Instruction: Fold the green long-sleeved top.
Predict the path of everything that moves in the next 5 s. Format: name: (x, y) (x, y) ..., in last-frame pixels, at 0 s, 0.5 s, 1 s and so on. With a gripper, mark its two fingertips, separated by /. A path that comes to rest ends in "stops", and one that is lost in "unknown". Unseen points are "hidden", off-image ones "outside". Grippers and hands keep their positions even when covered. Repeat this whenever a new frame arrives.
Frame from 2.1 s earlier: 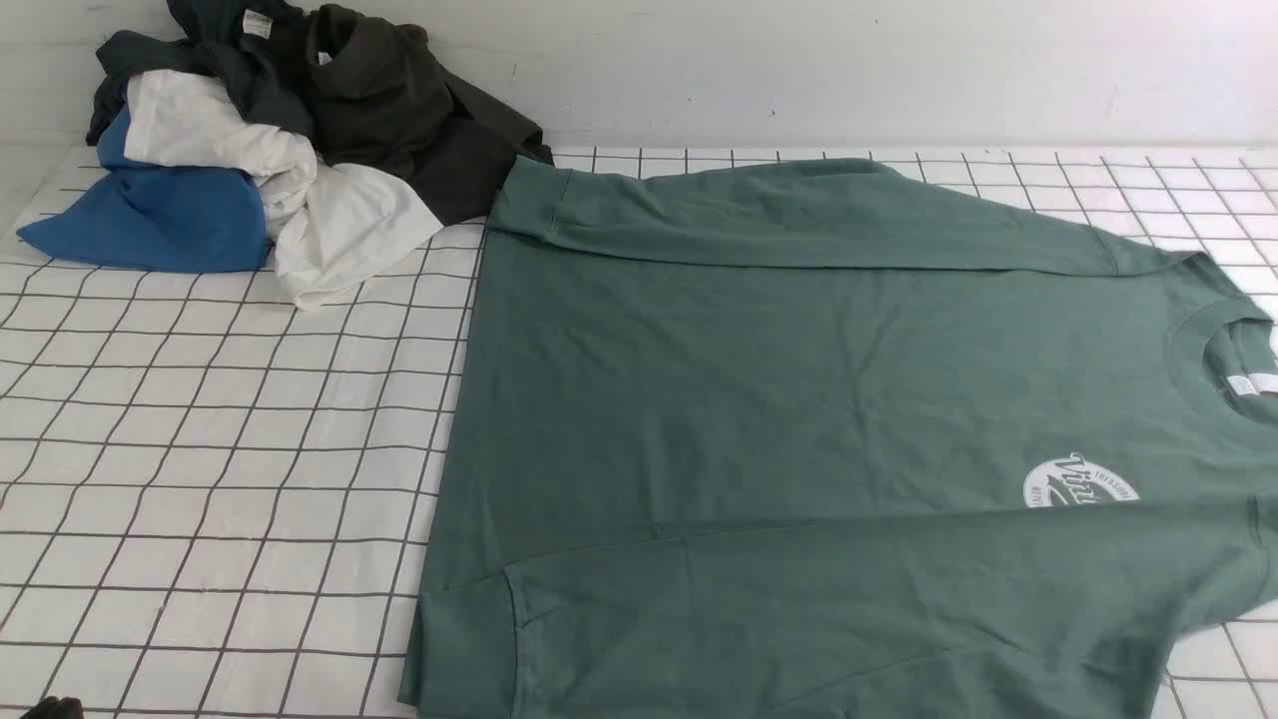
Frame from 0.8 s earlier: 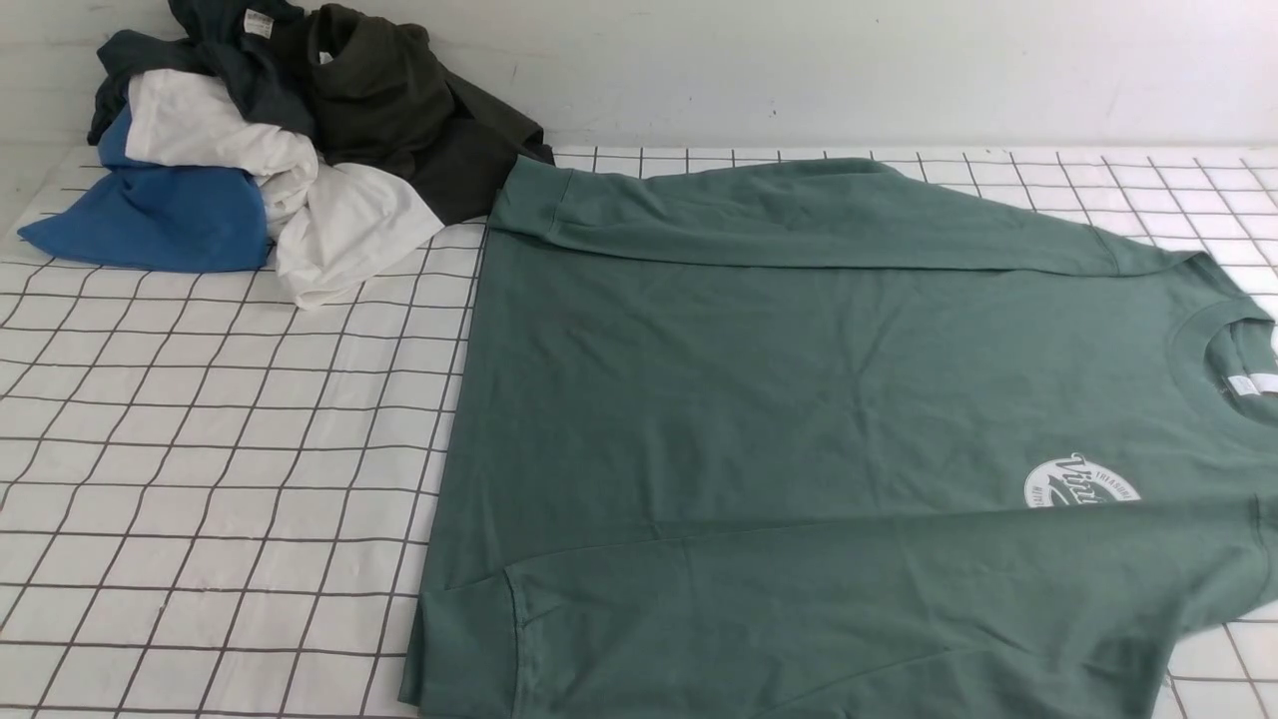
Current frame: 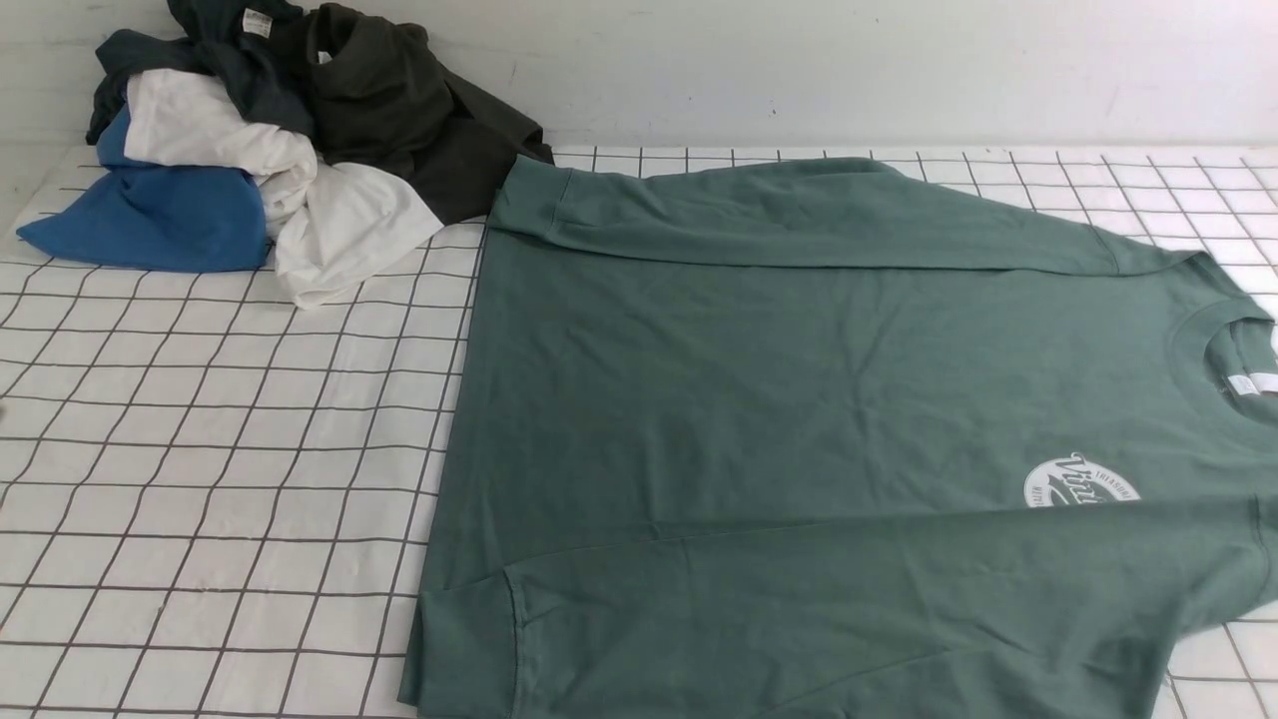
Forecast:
robot's left gripper: outside (309, 444)/(309, 444) (394, 416)/(394, 416) (47, 511)/(47, 511) (389, 596)/(420, 598) (432, 625)/(454, 626) (516, 491)/(516, 491) (502, 210)/(502, 210) (484, 209)/(525, 220) (490, 194)/(534, 195) (514, 206)/(517, 206)
robot's right gripper: outside outside (1014, 555)/(1015, 555) (1006, 574)/(1006, 574) (992, 566)/(992, 566) (987, 563)/(987, 563) (986, 563)/(986, 563) (987, 557)/(987, 557) (983, 543)/(983, 543) (944, 593)/(944, 593) (930, 596)/(930, 595)

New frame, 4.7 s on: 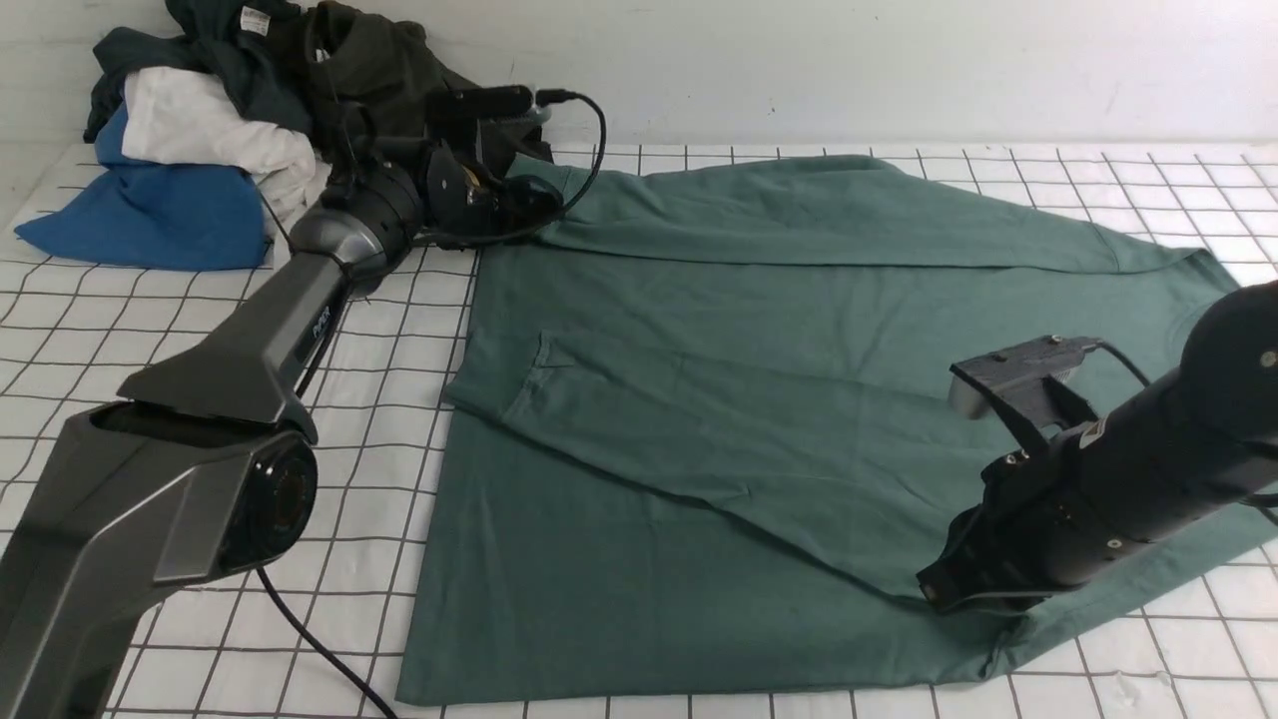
green long-sleeved top: (823, 425) (823, 425) (823, 425) (823, 425) (823, 425) (818, 432) (810, 443) (807, 447) (807, 447) (807, 447) (813, 415)
robot's left gripper: (502, 224)/(536, 221) (508, 152)/(510, 152) (475, 210)/(498, 212) (467, 189)/(508, 184) (507, 211)/(509, 211) (508, 124)/(508, 124) (490, 176)/(490, 176) (404, 376)/(420, 381) (452, 564)/(486, 622) (421, 674)/(422, 707) (384, 529)/(384, 531)
robot's right gripper: (938, 596)/(939, 595) (931, 603)/(932, 603) (932, 604)/(932, 603) (920, 596)/(920, 596) (913, 599)/(913, 599) (926, 622)/(926, 621) (1079, 504)/(1080, 504) (1071, 494)/(1072, 494) (1067, 493)/(1068, 492) (1054, 496)/(1055, 495) (1173, 585)/(1189, 562)

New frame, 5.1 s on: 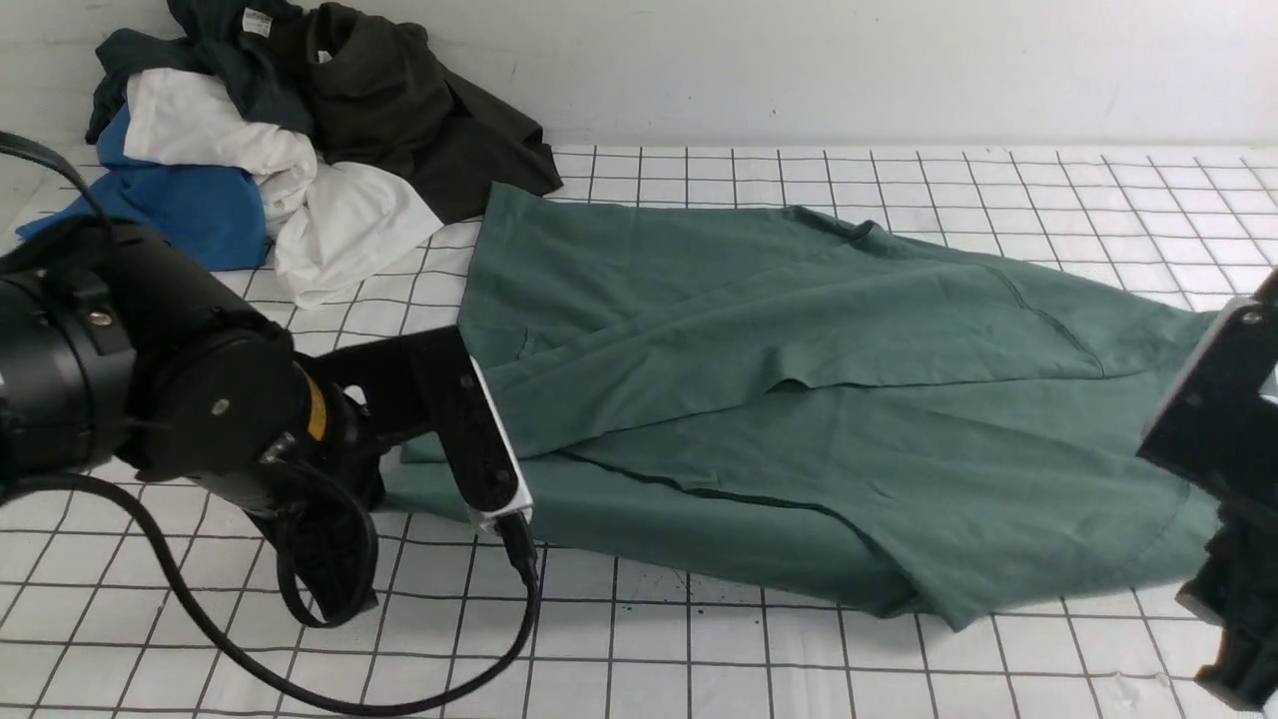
green long-sleeved top: (815, 407) (819, 413) (803, 369) (804, 322) (807, 341) (807, 337) stops
robot's left gripper: (356, 506)/(356, 507) (340, 491)/(340, 493) (346, 335)/(347, 337) (403, 193)/(409, 195) (382, 171)/(430, 185) (551, 299)/(551, 299) (441, 245)/(480, 261) (425, 278)/(440, 283) (439, 187)/(441, 187) (420, 226)/(452, 236) (489, 342)/(500, 345)
robot's right gripper: (1200, 599)/(1225, 559) (1151, 609)/(1166, 573) (1268, 377)/(1269, 376) (1120, 247)/(1123, 245) (1020, 258)/(1029, 253) (801, 278)/(801, 278) (873, 211)/(873, 211) (871, 250)/(871, 250) (891, 227)/(891, 227) (923, 263)/(923, 263) (1034, 318)/(1034, 318)

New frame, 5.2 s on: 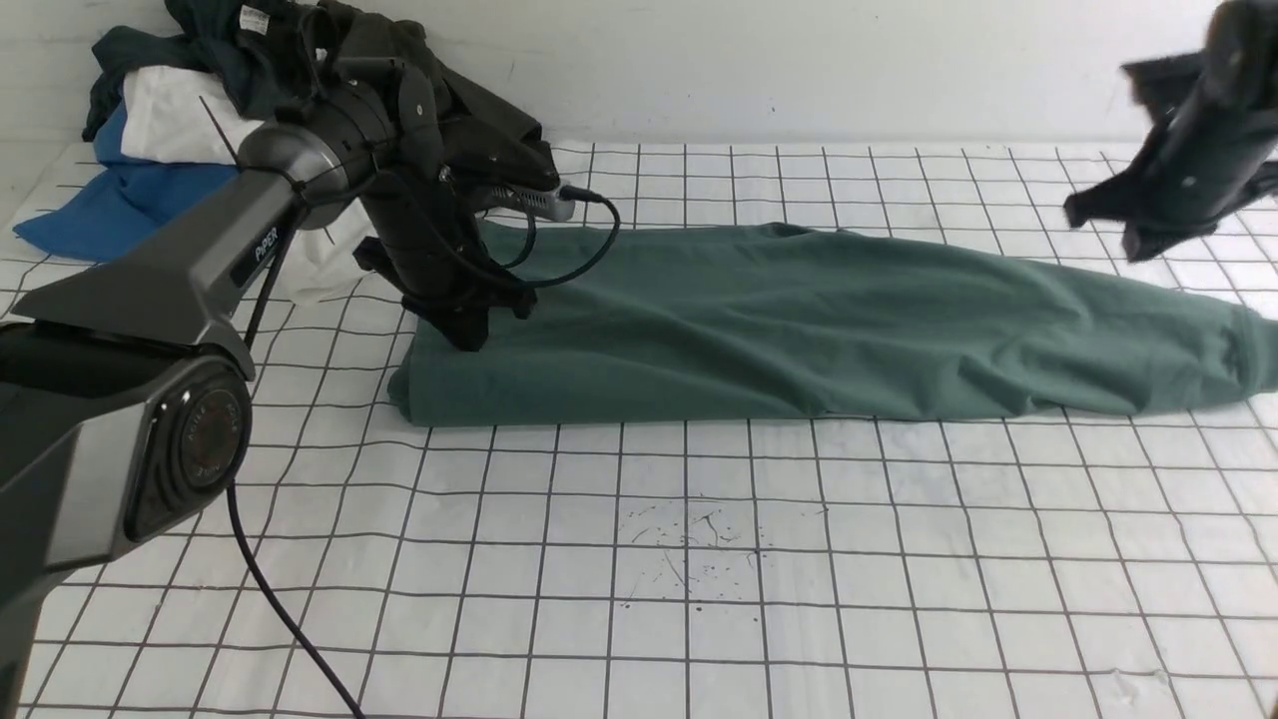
green long-sleeved top: (807, 330) (805, 330) (803, 330) (759, 331) (713, 333) (700, 333) stops
robot's left gripper: (471, 339)/(476, 341) (407, 92)/(412, 94) (279, 230)/(284, 232) (35, 513)/(42, 516) (68, 508)/(75, 510) (109, 495)/(116, 497) (202, 487)/(208, 488) (110, 408)/(117, 411) (25, 467)/(34, 471) (76, 480)/(84, 485) (82, 487)/(91, 492)
robot's right gripper: (1132, 254)/(1132, 254) (1237, 338)/outside (1202, 373)/(1219, 376) (1176, 87)/(1180, 88) (560, 256)/(565, 256) (545, 272)/(593, 261) (546, 303)/(546, 303) (858, 89)/(859, 89) outside outside outside

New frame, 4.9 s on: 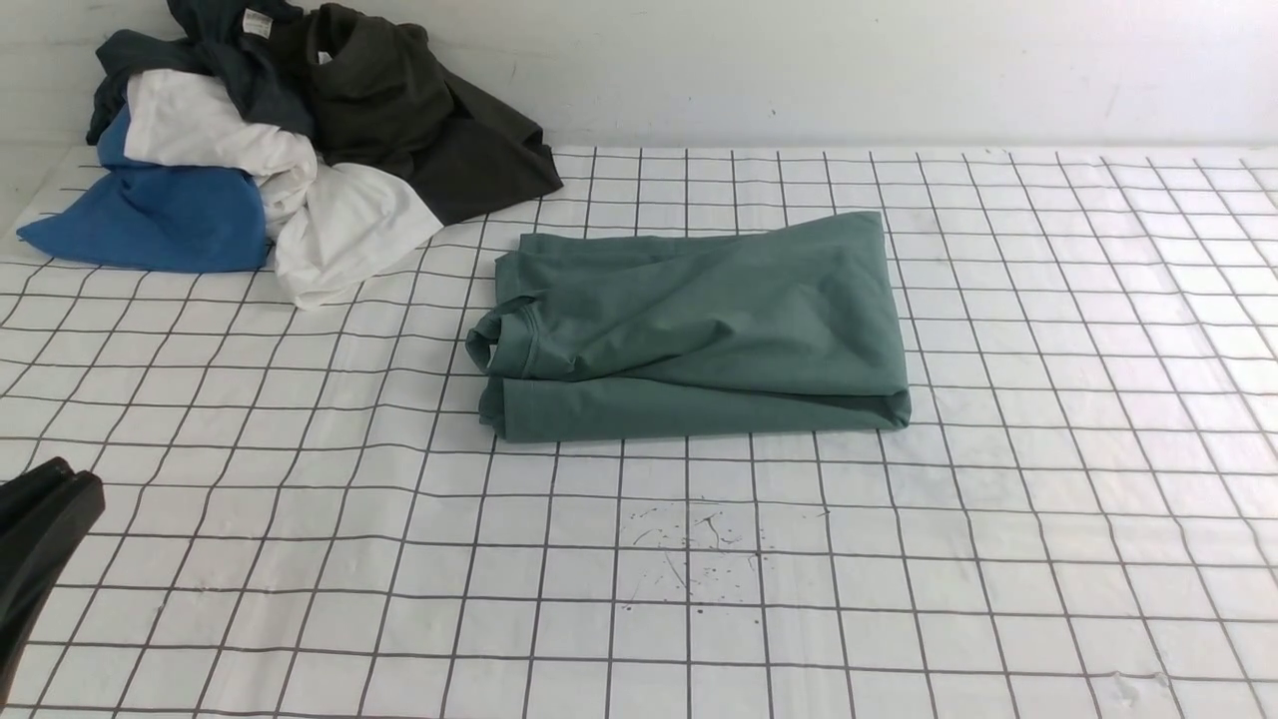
robot's left gripper: (82, 486)/(90, 491) (84, 488)/(92, 493) (85, 489)/(93, 494) (71, 530)/(80, 535) (70, 676)/(78, 678) outside outside stops

